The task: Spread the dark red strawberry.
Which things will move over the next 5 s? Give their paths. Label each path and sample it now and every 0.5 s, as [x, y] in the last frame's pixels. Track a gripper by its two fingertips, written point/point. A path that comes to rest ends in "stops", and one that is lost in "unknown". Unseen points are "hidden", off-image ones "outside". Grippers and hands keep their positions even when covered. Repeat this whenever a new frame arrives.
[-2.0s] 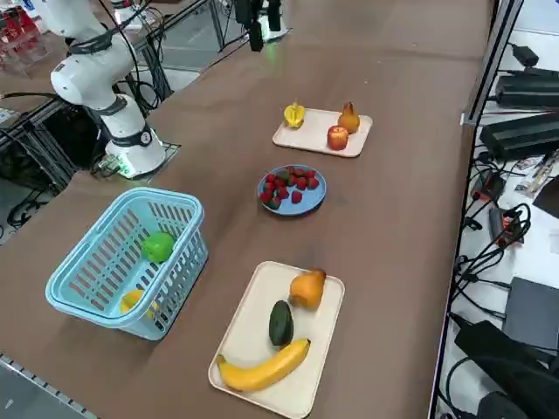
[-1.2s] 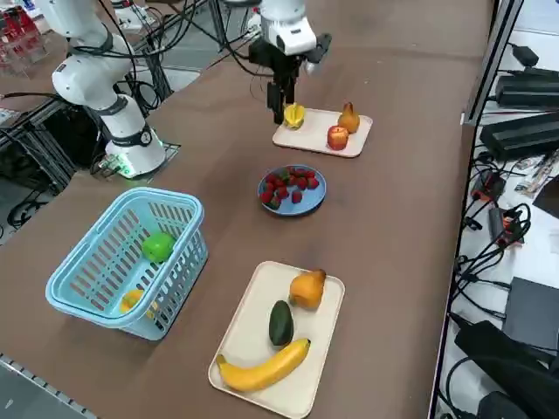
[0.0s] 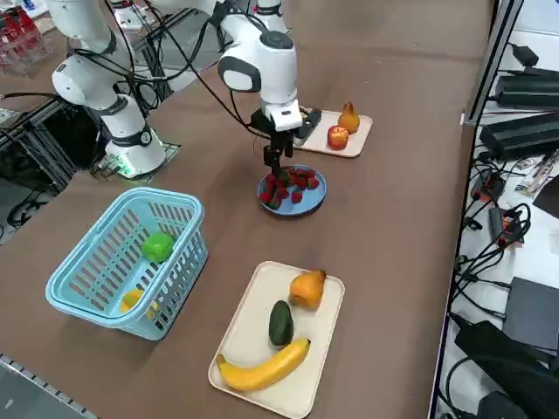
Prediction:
dark red strawberry: [284, 176] [284, 176] [284, 176] [284, 177] [284, 177] [285, 177] [286, 177] [289, 173] [298, 165] [304, 175] [310, 185]
gripper: [276, 175]/[289, 157] [273, 180]/[286, 163] [274, 182]/[286, 168] [276, 182]/[287, 168] [278, 183]/[289, 168] [278, 184]/[288, 170] [281, 182]/[287, 174] [285, 176]/[291, 168] [300, 170]/[306, 162] [312, 182]/[317, 174] [311, 191]/[318, 181]

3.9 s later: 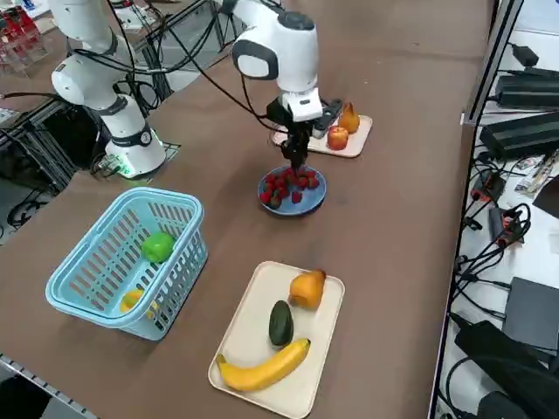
dark red strawberry: [297, 162] [303, 173] [308, 183] [313, 190] stops
gripper: [296, 168]/[303, 160] [311, 178]/[317, 170] [312, 189]/[318, 181] [306, 196]/[320, 178] [300, 191]/[315, 171] [279, 188]/[287, 167] [270, 195]/[269, 173] [269, 200]/[266, 180] [269, 201]/[265, 183] [268, 203]/[264, 185] [265, 207]/[262, 189]

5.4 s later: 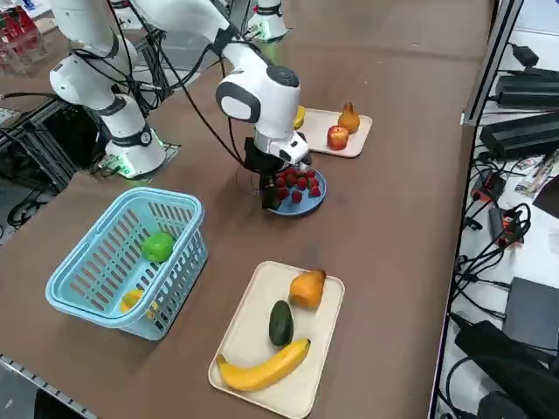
gripper: [265, 207]/[262, 190] [265, 207]/[262, 191] [264, 205]/[263, 194] [265, 204]/[263, 195] [266, 197]/[265, 188] [284, 197]/[282, 188] [300, 203]/[298, 194] [305, 210]/[302, 192] [309, 201]/[305, 178] [293, 144]/[299, 120] [272, 92]/[290, 72]

